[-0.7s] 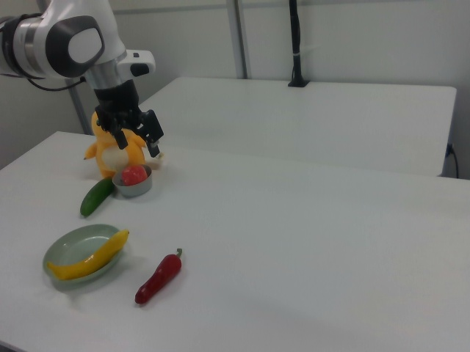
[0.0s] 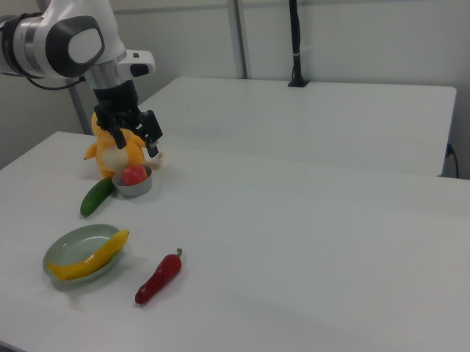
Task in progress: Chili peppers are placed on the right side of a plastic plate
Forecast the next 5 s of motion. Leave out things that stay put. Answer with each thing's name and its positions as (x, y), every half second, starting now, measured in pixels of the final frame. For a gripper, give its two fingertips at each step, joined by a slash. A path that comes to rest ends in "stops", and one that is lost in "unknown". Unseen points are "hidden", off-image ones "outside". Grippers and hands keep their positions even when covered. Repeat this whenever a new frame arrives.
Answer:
red chili pepper: (159, 278) (159, 278) (159, 278) (159, 278) (159, 278) (159, 278) (159, 278) (159, 278) (157, 275) (153, 271) (150, 268)
gripper: (170, 153)/(141, 146) (170, 153)/(140, 146) (169, 161)/(139, 154) (162, 197)/(132, 188) (175, 232)/(145, 222) (193, 252)/(163, 241) (203, 269)/(172, 260) (203, 272)/(172, 263) (198, 279)/(169, 272) (189, 281)/(177, 278) (177, 277)/(173, 276)

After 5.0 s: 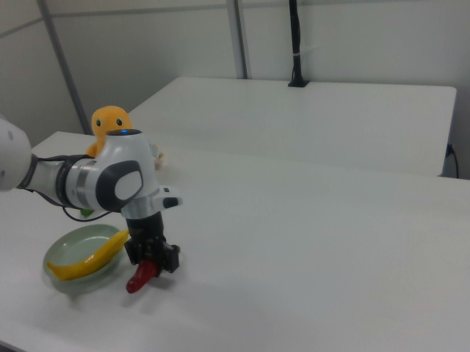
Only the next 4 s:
red chili pepper: (150, 268) (146, 269) (142, 270) stops
gripper: (176, 277)/(172, 276) (155, 268)/(150, 267) (163, 265)/(139, 261) (158, 259)/(133, 254) (155, 247)/(129, 242) (156, 185)/(127, 180) (154, 156)/(125, 150) (162, 148)/(133, 141) (163, 144)/(134, 137)

